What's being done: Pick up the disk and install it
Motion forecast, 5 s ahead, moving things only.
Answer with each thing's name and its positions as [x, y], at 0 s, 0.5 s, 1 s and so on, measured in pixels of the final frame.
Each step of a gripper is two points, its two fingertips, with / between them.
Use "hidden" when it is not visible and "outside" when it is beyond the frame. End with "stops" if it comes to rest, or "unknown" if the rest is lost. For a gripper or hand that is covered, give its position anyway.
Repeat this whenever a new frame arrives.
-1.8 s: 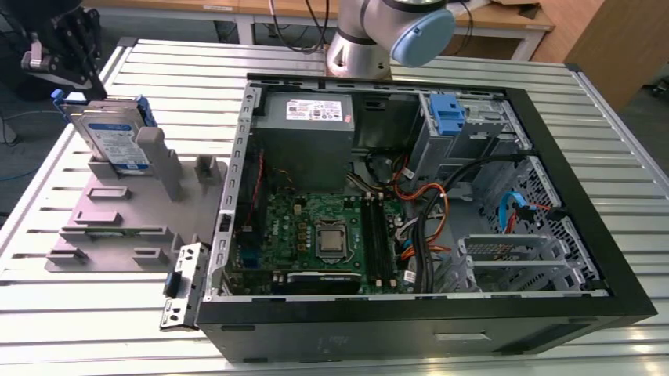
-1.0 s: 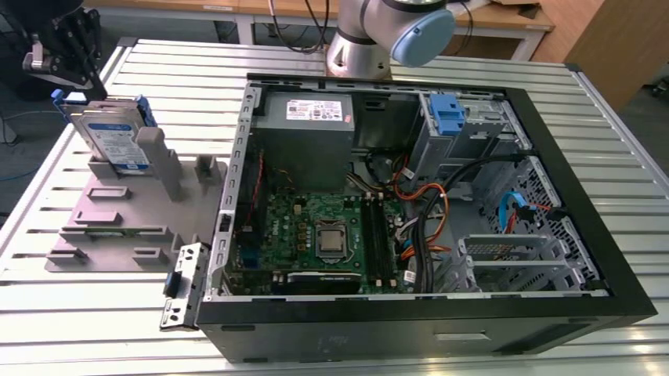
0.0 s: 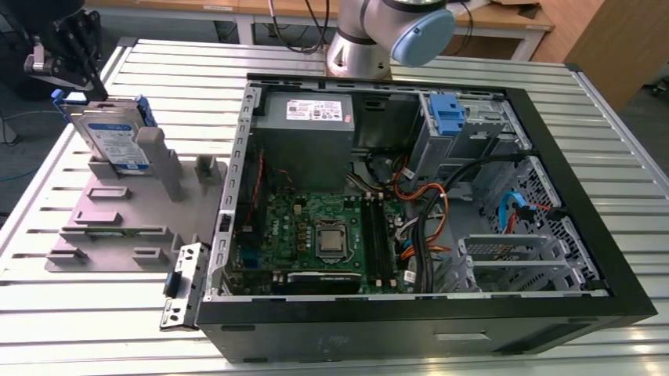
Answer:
gripper: [98, 105]/[98, 105] [98, 105]/[98, 105] [100, 102]/[96, 109] [102, 97]/[93, 113] [103, 92]/[90, 116] [104, 90]/[89, 118] [104, 94]/[90, 121] [106, 98]/[92, 125] [109, 102]/[96, 130] stops

